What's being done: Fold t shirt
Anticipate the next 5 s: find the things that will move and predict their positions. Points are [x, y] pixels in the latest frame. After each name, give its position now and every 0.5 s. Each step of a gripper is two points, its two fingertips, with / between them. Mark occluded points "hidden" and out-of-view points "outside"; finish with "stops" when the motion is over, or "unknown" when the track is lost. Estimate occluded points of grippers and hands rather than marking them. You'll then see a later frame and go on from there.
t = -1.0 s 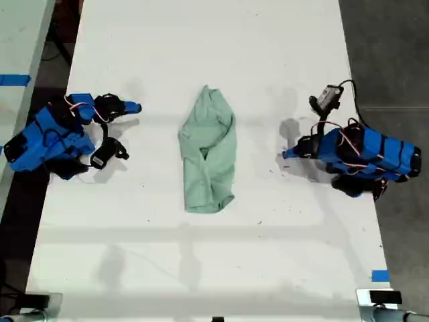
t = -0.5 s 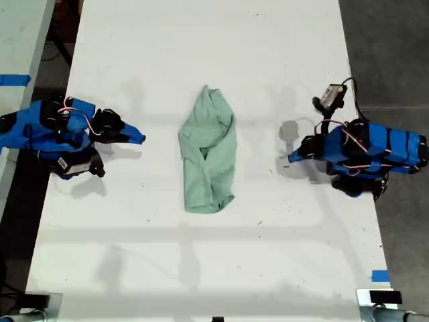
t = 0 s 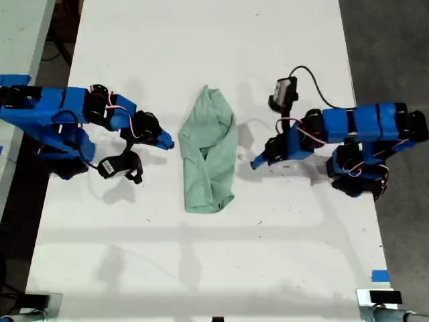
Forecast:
green t-shirt: [208, 153] [208, 153] [208, 153] [208, 153] [207, 155] [206, 154] [208, 134] [211, 130] stops
left gripper: [174, 144]/[169, 148] [190, 184]/[185, 185] [200, 202]/[190, 202] [200, 207]/[187, 203] [192, 206]/[185, 203] [188, 180]/[184, 180] [186, 110]/[182, 111] [180, 71]/[161, 76] [145, 120]/[141, 125] [147, 163]/[143, 167] [146, 165]/[143, 169]
right gripper: [251, 164]/[254, 168] [226, 190]/[236, 189] [223, 197]/[229, 196] [227, 195]/[230, 195] [226, 200]/[229, 200] [223, 182]/[225, 183] [225, 115]/[228, 117] [250, 92]/[276, 89] [290, 146]/[293, 149] [289, 178]/[292, 181] [285, 177]/[288, 180]

